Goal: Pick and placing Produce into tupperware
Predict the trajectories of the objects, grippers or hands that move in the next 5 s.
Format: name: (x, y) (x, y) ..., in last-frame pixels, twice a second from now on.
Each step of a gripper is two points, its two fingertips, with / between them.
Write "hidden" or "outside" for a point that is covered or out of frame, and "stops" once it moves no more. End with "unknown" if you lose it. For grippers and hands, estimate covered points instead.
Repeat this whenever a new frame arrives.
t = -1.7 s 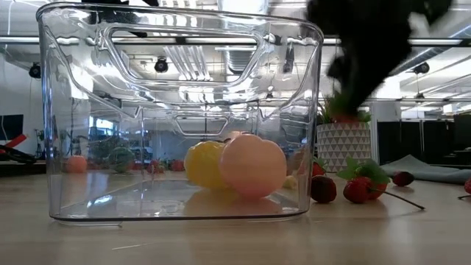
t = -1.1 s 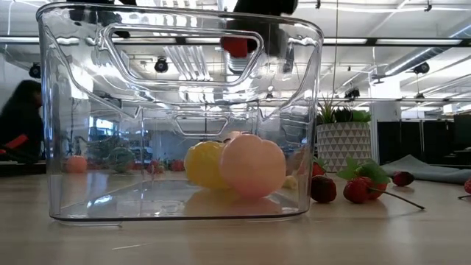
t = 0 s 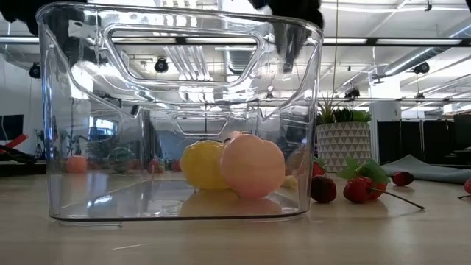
robot's left gripper: (107, 60)/(103, 32) (99, 77)/(102, 53) (135, 15)/outside (157, 58)/(165, 30) (112, 101)/(126, 101) (96, 128)/(99, 133) (84, 145)/(79, 149) (88, 157)/(85, 163) (106, 145)/(108, 150) (122, 155)/(126, 158) (124, 159)/(128, 162)
robot's right gripper: (282, 56)/(293, 66) (368, 78)/(373, 78) (398, 80)/(414, 85) (398, 88)/(406, 92) (398, 91)/(401, 93) (387, 92)/(392, 96) (376, 91)/(385, 96) (374, 91)/(383, 96) (374, 92)/(383, 96) stops

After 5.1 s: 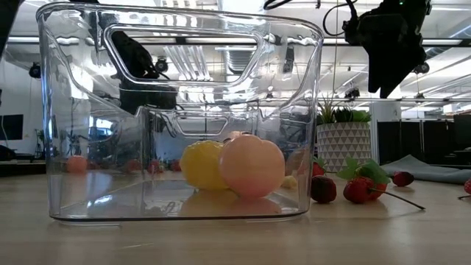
green toy watermelon: (121, 160) (122, 151) (154, 108) (180, 77) (164, 119) (145, 156) (146, 157) (155, 158) stops
robot's left gripper: (123, 159)/(127, 162) (121, 153)/(127, 155) (179, 70)/(180, 47) (178, 95)/(178, 68) (166, 128)/(175, 99) (185, 65)/(188, 9) outside (122, 3)/outside (121, 9)/outside (122, 11)/outside (120, 9)/outside
robot's right gripper: (371, 94)/(382, 98) (372, 94)/(382, 98) (368, 98)/(376, 101) (384, 101)/(388, 103) (432, 89)/(418, 95) (466, 81)/(430, 89) (457, 63)/(432, 86) outside outside outside outside

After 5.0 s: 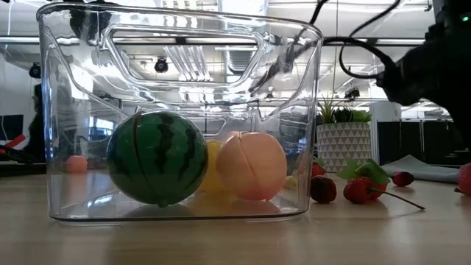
red strawberry: (467, 180) (466, 181) (466, 184) (467, 182) (413, 121) (295, 58) hidden hidden hidden hidden hidden
robot's left gripper: (120, 9)/outside (119, 10)/outside (116, 13)/outside (116, 13)/outside (116, 13)/outside (118, 14)/outside (117, 16)/outside (121, 19)/outside (151, 2)/outside (151, 63)/(156, 21) (152, 65)/(164, 32)
robot's right gripper: outside (460, 176)/outside (468, 181)/outside outside (448, 146)/(457, 149) (270, 37)/(280, 52) (213, 21)/(234, 51) (384, 60)/(388, 68) (416, 76)/(426, 86) (380, 77)/(388, 85) (341, 92)/(345, 95)

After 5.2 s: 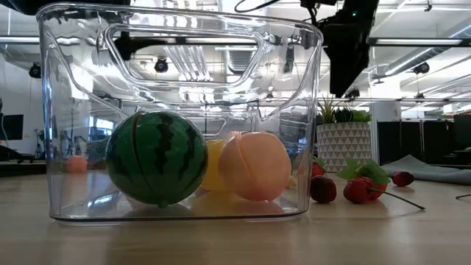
robot's left gripper: (167, 42)/(172, 6) (172, 36)/(183, 6) (110, 73)/(126, 78) (106, 101)/(107, 108) (83, 127)/(77, 128) (71, 146)/(62, 151) (78, 155)/(73, 161) (68, 152)/(67, 159) (67, 153)/(69, 160) (72, 156)/(79, 164) (72, 156)/(78, 166)
robot's right gripper: (332, 94)/(337, 98) (317, 97)/(326, 100) (315, 99)/(325, 103) (315, 99)/(325, 103) (315, 98)/(325, 103) (314, 98)/(325, 103) (312, 97)/(322, 102) (305, 95)/(315, 100) stops

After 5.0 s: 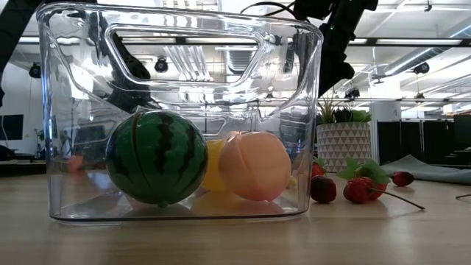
toy orange: (77, 164) (78, 164) (103, 135) (144, 87) (179, 52) (190, 69) (202, 85) hidden hidden hidden hidden
robot's left gripper: (72, 156)/(78, 166) (71, 158)/(76, 166) (86, 160)/(94, 165) (159, 107)/(171, 99) (187, 61)/(191, 33) (175, 102)/(190, 73) (192, 98)/(213, 63) (168, 94)/(192, 53) (152, 53)/(170, 29) (143, 59)/(160, 47) (149, 70)/(164, 65)
robot's right gripper: (303, 94)/(313, 100) (303, 94)/(313, 100) (303, 94)/(313, 100) (308, 96)/(319, 101) (319, 84)/(327, 91) (341, 66)/(346, 76) (346, 79)/(351, 87) (301, 42)/(309, 57) (332, 96)/(334, 100) (389, 119)/(377, 118) (406, 144)/(395, 144)

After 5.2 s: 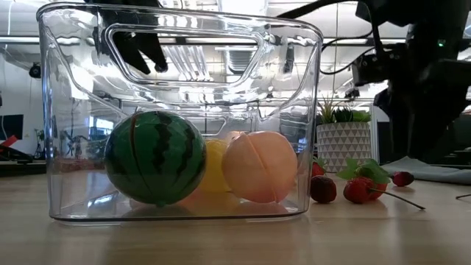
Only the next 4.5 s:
small dark red berry: (402, 179) (402, 179) (402, 179) (403, 178) (374, 116) (306, 64) (247, 41) hidden hidden hidden
robot's left gripper: (149, 72)/(164, 67) (149, 71)/(164, 65) (149, 70)/(164, 65) (149, 70)/(164, 65) (148, 73)/(165, 64) (145, 69)/(163, 49) (126, 54)/(132, 23) (105, 51)/(102, 14) (108, 51)/(105, 11) (114, 64)/(112, 29)
robot's right gripper: (413, 160)/(397, 156) (414, 185)/(398, 177) (405, 182)/(397, 177) (405, 181)/(400, 178) (372, 116)/(371, 118) (307, 58)/(309, 65) (209, 35)/(217, 45) (202, 36)/(226, 60) (362, 49)/(377, 60) outside

